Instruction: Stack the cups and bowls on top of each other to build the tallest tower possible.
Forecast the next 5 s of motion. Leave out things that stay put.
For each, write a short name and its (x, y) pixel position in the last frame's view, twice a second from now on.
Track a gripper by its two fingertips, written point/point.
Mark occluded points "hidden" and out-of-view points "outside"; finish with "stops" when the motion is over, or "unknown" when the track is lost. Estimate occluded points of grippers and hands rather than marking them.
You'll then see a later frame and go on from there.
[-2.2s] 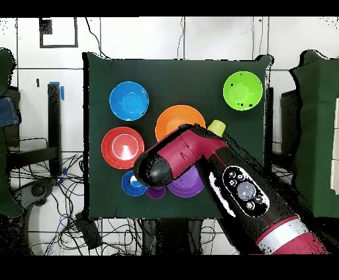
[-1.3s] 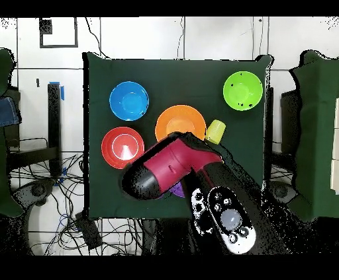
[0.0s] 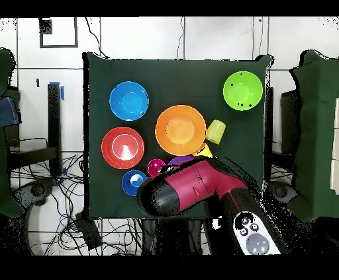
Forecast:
gripper: (174, 183)/(174, 171) (156, 183)/(155, 172) (143, 185)/(142, 174) (145, 185)/(145, 175) (155, 184)/(156, 174) (161, 185)/(162, 174) (162, 185)/(163, 174) (159, 186)/(160, 176) (158, 188)/(159, 178) (159, 191)/(160, 181) (158, 193)/(159, 183)

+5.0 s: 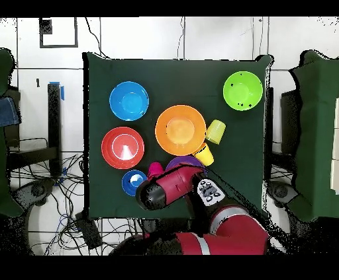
pink cup: (155, 172) (155, 172) (155, 172) (155, 172) (156, 171) (156, 169) (155, 165) (155, 162) (156, 158) (156, 153) (157, 152)
gripper: (158, 193)/(159, 183) (157, 192)/(158, 182) (157, 192)/(157, 182) (155, 189)/(156, 184) (155, 184)/(155, 182) (154, 179)/(154, 178) (152, 176)/(152, 176) (153, 173)/(153, 173) (154, 170)/(154, 170) (153, 164)/(153, 164) (154, 164)/(154, 164)

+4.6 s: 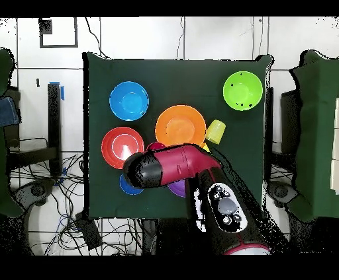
pink cup: (156, 153) (157, 152) (158, 149) (166, 141) (175, 129) (181, 120) (182, 115) hidden hidden hidden hidden
gripper: (154, 164)/(154, 164) (154, 163)/(154, 163) (155, 160)/(155, 160) (161, 154)/(161, 154) (168, 142)/(168, 142) (176, 132)/(176, 132) (178, 126)/(178, 126) (176, 129)/(176, 129) stops

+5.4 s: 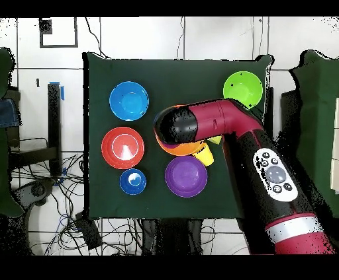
pink cup: hidden hidden hidden hidden hidden (188, 108) (186, 108) (184, 109) (182, 111) (181, 112) (180, 113)
purple cup: (171, 138) (170, 137) (172, 136) (175, 132) (179, 127) (179, 128) (179, 128) (179, 128) hidden hidden hidden
gripper: (176, 129)/(176, 129) (175, 128)/(175, 128) (176, 127)/(176, 127) (182, 122)/(182, 122) (184, 117)/(184, 117) (184, 118)/(184, 118) (183, 119)/(183, 119) (182, 120)/(182, 120) (179, 122)/(179, 122) (177, 124)/(177, 124) (176, 124)/(176, 124)

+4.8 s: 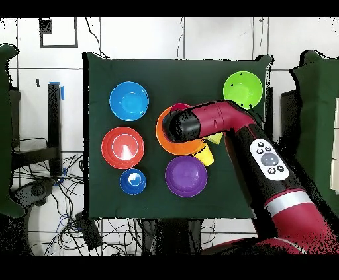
pink cup: (180, 113) (180, 114) (184, 118) (185, 120) stops
gripper: (176, 124)/(176, 124) (178, 125)/(178, 124) (182, 128)/(182, 128) (184, 131)/(184, 131) (184, 131)/(184, 131) (184, 131)/(184, 131) (184, 131)/(184, 131) (184, 132)/(184, 131) (183, 133)/(184, 130) (180, 138)/(182, 129) (178, 138)/(180, 128)

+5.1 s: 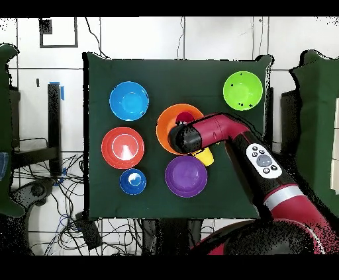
gripper: (178, 138)/(180, 128) (178, 139)/(180, 129) (179, 138)/(181, 129) (183, 136)/(185, 126) (184, 134)/(186, 124) (184, 135)/(186, 125) (183, 134)/(186, 123) (181, 133)/(184, 123) (169, 134)/(172, 124) (154, 139)/(157, 128) (146, 144)/(149, 133)

